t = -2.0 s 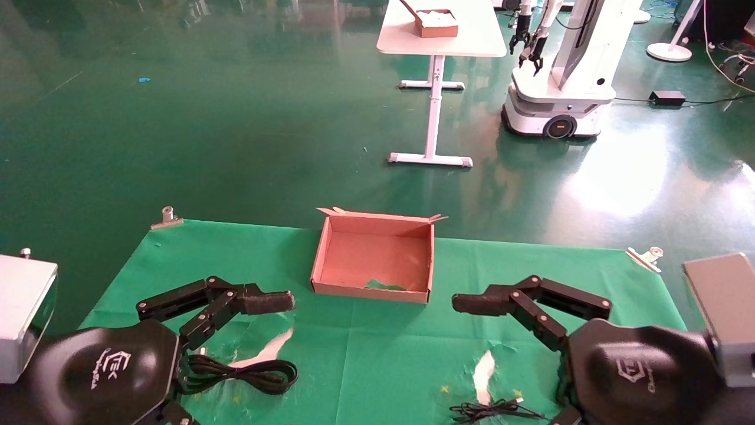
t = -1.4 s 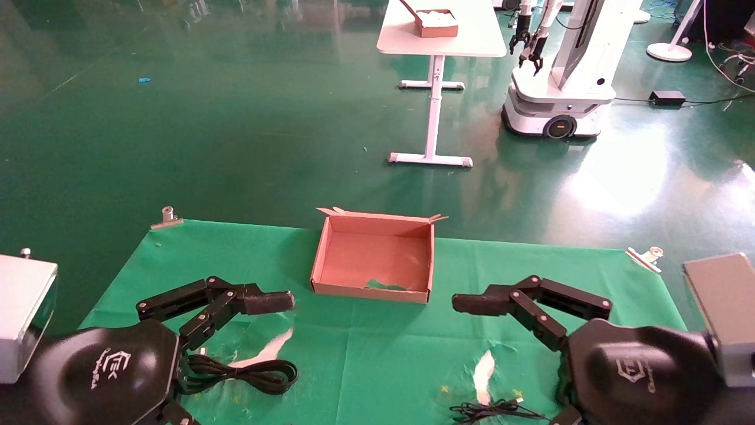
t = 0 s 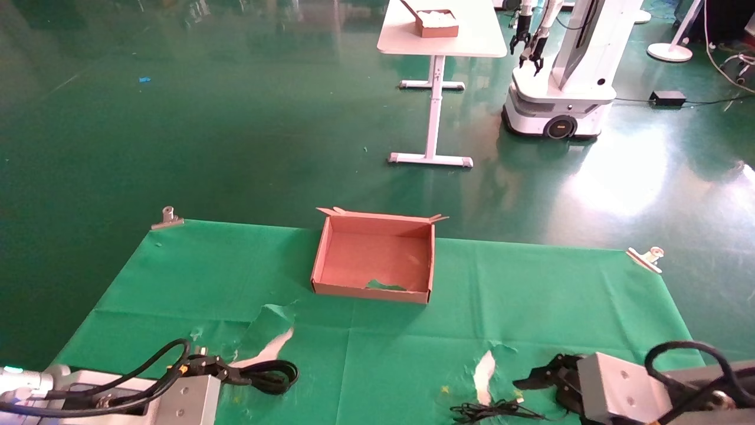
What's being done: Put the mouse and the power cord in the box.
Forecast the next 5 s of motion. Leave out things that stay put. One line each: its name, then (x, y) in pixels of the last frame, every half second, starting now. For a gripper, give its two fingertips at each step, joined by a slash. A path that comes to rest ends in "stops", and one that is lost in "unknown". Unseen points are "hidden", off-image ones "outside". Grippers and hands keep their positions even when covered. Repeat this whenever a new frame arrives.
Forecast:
coiled black power cord: (235, 374) (235, 374) (235, 374) (235, 374) (235, 374) (235, 374) (235, 374) (236, 372) (236, 359) (237, 355) (252, 335)
robot's left gripper: outside/(248, 398) (232, 419)/(242, 364) (235, 382)/(240, 335) (236, 380)/(240, 334) (236, 380)/(240, 334) (236, 380)/(240, 334) (236, 379)/(240, 334) (237, 376)/(241, 338) (240, 367)/(242, 346) (241, 360)/(242, 352) (262, 341)/(262, 334)
robot's right gripper: outside/(518, 383) outside/(524, 382) outside/(540, 381) outside/(536, 393) outside/(498, 374) outside/(487, 374) outside/(484, 378) outside/(484, 381) (493, 419)/(484, 391) (489, 410)/(486, 401) (487, 380)/(486, 376)

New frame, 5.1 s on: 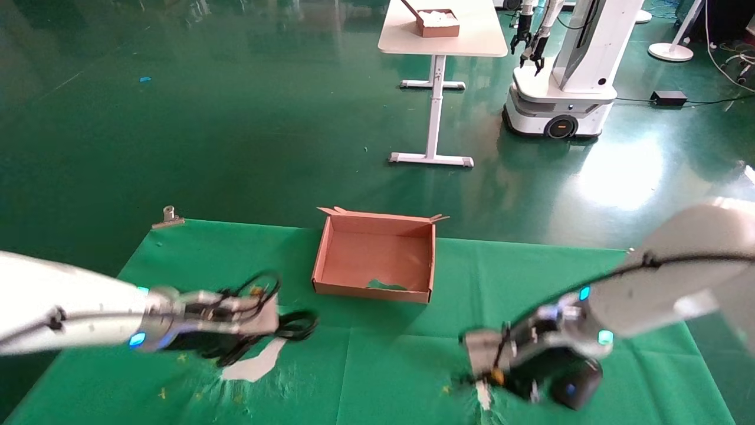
coiled black power cord: (256, 331) (372, 233) (377, 254) (374, 264) (382, 279) stops
black wired mouse: (576, 384) (565, 333) (569, 267) (566, 269) (600, 290) (462, 249) (437, 251) (412, 253) (387, 255) (392, 255) (398, 256)
robot's left gripper: (276, 326)/(276, 320) (363, 250)/(363, 243) (371, 255)/(372, 250) (368, 262)/(369, 254) (340, 245)/(340, 225) (238, 226)/(227, 193) (226, 230)/(213, 191) stops
robot's right gripper: (487, 362)/(487, 358) (523, 261)/(522, 257) (574, 214)/(573, 210) (577, 200)/(577, 196) (552, 200)/(552, 196) (450, 189)/(449, 185) (372, 185)/(371, 182) (353, 187)/(352, 183) (362, 200)/(361, 196) (372, 201)/(371, 198) (372, 205)/(369, 194)

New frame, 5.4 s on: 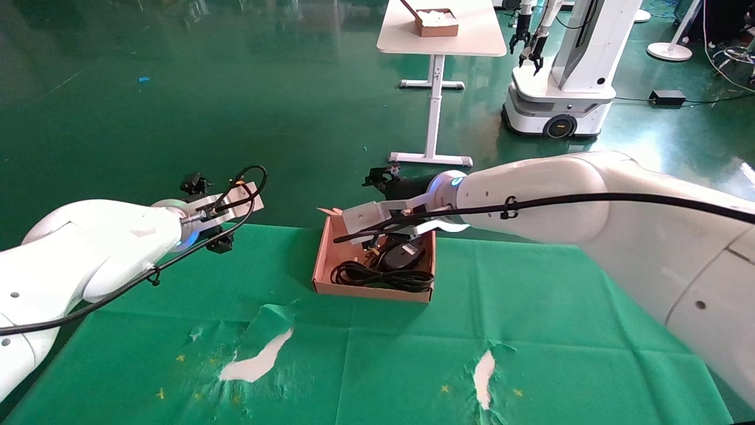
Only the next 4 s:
robot's left gripper: (226, 230)/(212, 192) (226, 230)/(212, 192) (226, 230)/(212, 192) (226, 234)/(213, 196) (248, 300)/(230, 265) (294, 353)/(272, 319) (326, 366)/(306, 324) (309, 391)/(300, 312) outside/(276, 322)
robot's right gripper: (375, 212)/(367, 187) (373, 258)/(369, 217) (362, 307)/(373, 257) (372, 327)/(390, 271) (418, 360)/(434, 284) (460, 407)/(466, 305) stops

